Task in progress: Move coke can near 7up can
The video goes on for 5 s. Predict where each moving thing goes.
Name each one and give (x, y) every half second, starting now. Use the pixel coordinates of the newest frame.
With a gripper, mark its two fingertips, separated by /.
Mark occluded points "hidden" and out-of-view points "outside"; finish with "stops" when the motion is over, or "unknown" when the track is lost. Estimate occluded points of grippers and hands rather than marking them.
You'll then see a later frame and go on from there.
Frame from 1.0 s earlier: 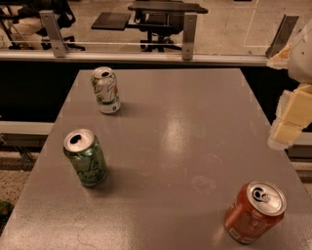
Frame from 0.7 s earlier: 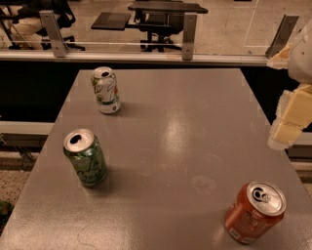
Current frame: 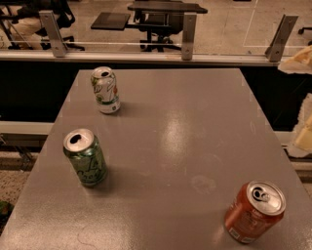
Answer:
red coke can: (254, 212) (254, 212) (254, 212) (254, 212) (254, 212) (250, 205) (247, 195) (227, 157) (200, 123) (176, 106) (159, 95)
robot gripper: (279, 68)/(293, 152) (274, 86)/(301, 182) (256, 110)/(298, 218) (240, 133)/(290, 244) (233, 153)/(278, 248) (234, 176)/(257, 228) (232, 168)/(252, 214) (215, 130)/(229, 170) (193, 96)/(199, 131) (172, 81)/(173, 111) (156, 73)/(153, 99)

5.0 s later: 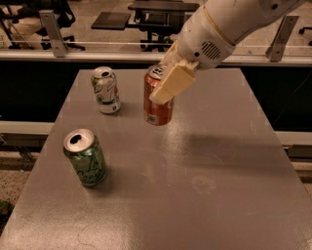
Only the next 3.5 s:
red coke can: (159, 95) (153, 93) (148, 91) (144, 89) (142, 91) (139, 93) (136, 96) (135, 98)
robot gripper: (156, 73)/(153, 99) (150, 71)/(146, 97) (145, 70)/(140, 95) (141, 70)/(136, 93) (138, 72)/(134, 95) (136, 74)/(131, 96) (136, 74)/(128, 105) (138, 73)/(126, 113)

